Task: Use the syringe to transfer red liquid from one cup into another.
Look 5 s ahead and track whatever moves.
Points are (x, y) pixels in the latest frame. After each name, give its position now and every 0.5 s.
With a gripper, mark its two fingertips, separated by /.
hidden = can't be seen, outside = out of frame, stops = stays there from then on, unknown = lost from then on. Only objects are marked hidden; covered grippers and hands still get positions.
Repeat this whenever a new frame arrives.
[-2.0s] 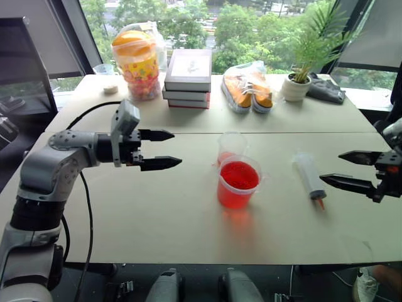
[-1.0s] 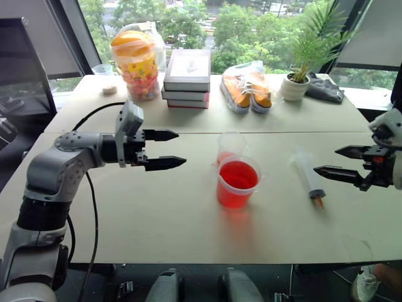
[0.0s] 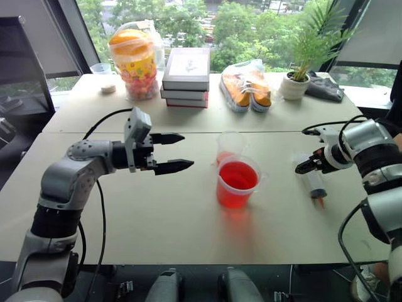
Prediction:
large clear plastic syringe: (310, 176) (313, 149) (302, 68) (249, 130) (248, 142) (248, 146) (247, 147) (249, 145) (250, 142) (251, 135) (249, 128)
left gripper: (185, 137)/(194, 163) (185, 133)/(194, 158) (192, 117)/(199, 140) (212, 107)/(215, 131) (243, 99)/(246, 127) (256, 113)/(257, 121) (258, 117)/(259, 120) (261, 113)/(262, 116) (261, 109)/(261, 113) (264, 101)/(264, 104) (245, 93)/(249, 120)
right gripper: (300, 169)/(295, 171) (304, 141)/(296, 142) (307, 53)/(288, 59) (256, 120)/(235, 129) (254, 132)/(233, 141) (254, 137)/(234, 145) (253, 138)/(233, 146) (254, 137)/(235, 145) (254, 137)/(234, 145) (256, 131)/(236, 140) (254, 121)/(233, 132)

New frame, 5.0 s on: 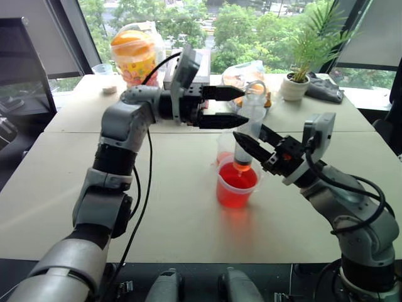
large clear plastic syringe: (249, 128) (255, 84) (242, 100) (239, 108) (238, 109) (236, 109) (236, 109) (239, 104) (260, 79) (318, 157) (309, 176)
left gripper: (245, 93)/(249, 120) (208, 98)/(215, 119) (210, 80)/(220, 103) (237, 70)/(250, 88) (248, 74)/(252, 81) (247, 77)/(249, 81) (242, 74)/(247, 81) (214, 59)/(229, 81) (197, 89)/(208, 111) (198, 121)/(209, 142) (199, 128)/(210, 149)
right gripper: (254, 121)/(233, 132) (261, 81)/(237, 92) (247, 93)/(229, 101) (244, 103)/(227, 110) (242, 106)/(225, 113) (241, 103)/(223, 110) (242, 102)/(224, 108) (244, 96)/(227, 104) (267, 67)/(248, 73) (308, 148)/(302, 150) (294, 166)/(287, 167)

